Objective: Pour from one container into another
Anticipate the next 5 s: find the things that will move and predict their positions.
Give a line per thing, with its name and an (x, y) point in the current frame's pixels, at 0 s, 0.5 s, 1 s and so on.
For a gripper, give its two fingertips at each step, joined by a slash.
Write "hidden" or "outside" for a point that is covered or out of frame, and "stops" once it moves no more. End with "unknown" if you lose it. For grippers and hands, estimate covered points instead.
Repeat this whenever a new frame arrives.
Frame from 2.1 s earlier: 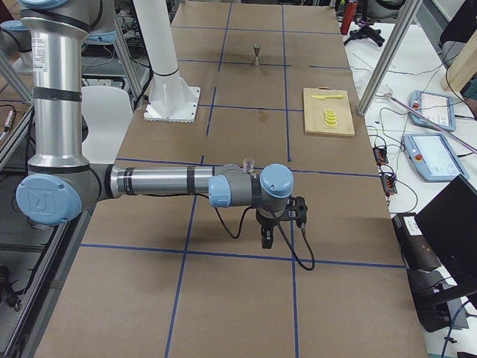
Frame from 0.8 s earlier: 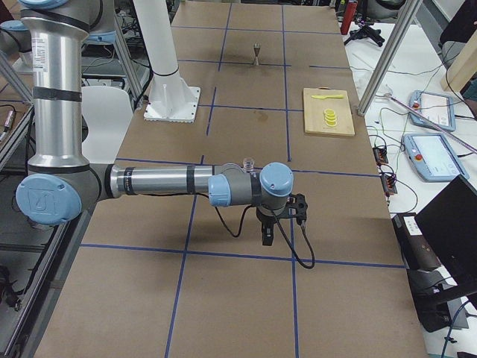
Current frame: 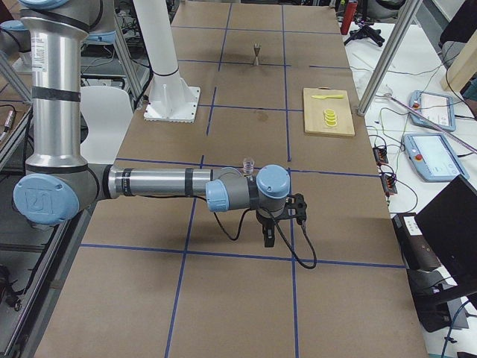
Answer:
robot's left gripper: outside/(269, 1) (276, 9)/(273, 14) (271, 27)/(270, 32) (263, 29)/(263, 32) (259, 34)/(259, 38) (255, 34)/(254, 40) (251, 43)/(250, 50) (249, 47)/(247, 55) (249, 52)/(247, 59) (250, 54)/(249, 62) (251, 56)/(250, 64)
robot's right gripper: (266, 217)/(267, 242) (265, 214)/(268, 238) (266, 212)/(270, 236) stops

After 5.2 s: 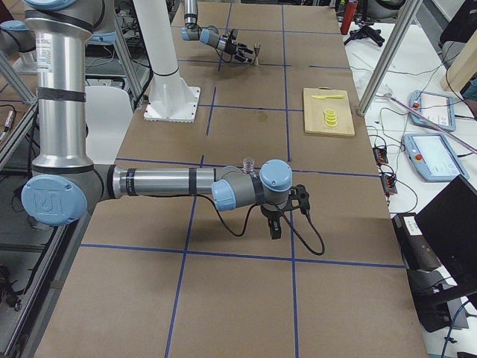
robot's left gripper: (251, 57)/(250, 65) (253, 56)/(253, 64) (257, 55)/(257, 63) (259, 57)/(258, 65) (261, 58)/(260, 61) (262, 56)/(261, 59) (263, 57)/(263, 58) (264, 56)/(263, 58) (266, 60)/(265, 62) stops
robot's right gripper: (269, 210)/(274, 234) (269, 210)/(274, 233) (269, 209)/(274, 233) (269, 209)/(274, 233) (269, 209)/(274, 233) (269, 209)/(274, 233) (271, 207)/(276, 231) (273, 206)/(279, 229) (275, 196)/(282, 219) (272, 177)/(278, 198) (259, 156)/(262, 175)

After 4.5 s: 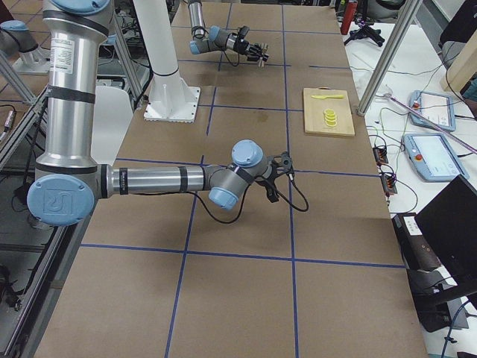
robot's right gripper: (272, 175)/(277, 196) (258, 155)/(261, 174) (250, 144)/(252, 162) (239, 143)/(240, 159) (237, 152)/(238, 167) (239, 154)/(239, 169) (244, 154)/(244, 169) (248, 158)/(247, 173) (249, 160)/(249, 175) stops

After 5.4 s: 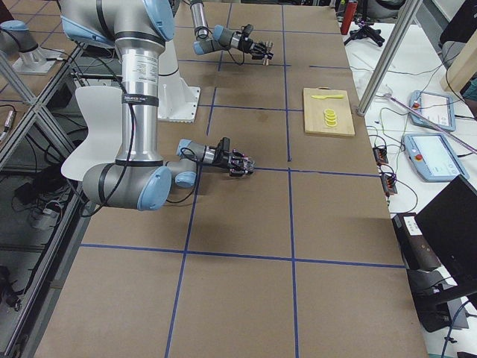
metal jigger: (268, 53) (267, 53) (266, 57) (265, 63) (262, 68) (259, 74) (256, 76) (254, 77) (252, 79) stops
small clear glass cup: (248, 166) (249, 159) (250, 146) (248, 127) (244, 104) (239, 82) (242, 77) (245, 74) (249, 71) (250, 69) (252, 66)
robot's left gripper: (271, 60)/(270, 62) (271, 60)/(270, 62) (270, 63)/(269, 65) (270, 71)/(268, 73) (266, 79)/(264, 81) (263, 83)/(260, 84) (261, 83)/(258, 85) (258, 85)/(255, 86) (255, 88)/(252, 90) (254, 91)/(251, 93) (254, 93)/(251, 95)
robot's right gripper: (253, 164)/(253, 173) (254, 161)/(254, 169) (255, 146)/(255, 154) (255, 127)/(257, 134) (251, 103)/(253, 109) (242, 84)/(246, 90) (242, 72)/(246, 77) (246, 72)/(250, 77) (251, 75)/(255, 79) (254, 69)/(258, 72) (255, 67)/(258, 69)

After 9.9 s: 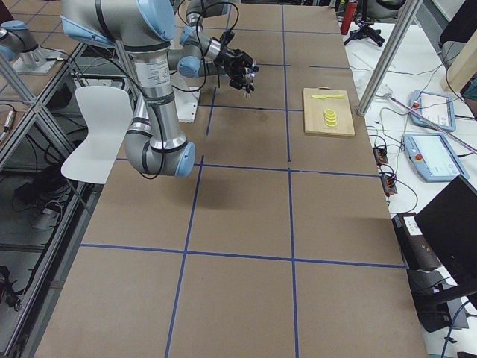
metal jigger: (248, 84) (248, 84) (248, 84) (248, 83) (249, 82) (253, 76) (259, 68) (263, 61) (266, 52) (267, 38) (268, 25)
small clear glass cup: (252, 68) (252, 68) (252, 67) (251, 65) (250, 63) (251, 74) (252, 89) (255, 108) (260, 124) (262, 127) (263, 130)
robot's left gripper: (252, 94)/(249, 96) (252, 94)/(249, 96) (251, 94)/(248, 96) (251, 94)/(248, 96) (252, 93)/(249, 94) (257, 84)/(254, 86) (264, 73)/(262, 75) (268, 69)/(266, 71) (273, 60)/(272, 63) (276, 41)/(275, 44) (271, 31)/(270, 34)
robot's right gripper: (253, 76)/(258, 71) (253, 76)/(258, 71) (253, 76)/(258, 71) (250, 75)/(255, 72) (250, 70)/(254, 69) (251, 71)/(254, 73) (252, 86)/(255, 90) (259, 113)/(260, 120) (265, 127)/(266, 134) (267, 130)/(268, 138) (268, 131)/(269, 138)

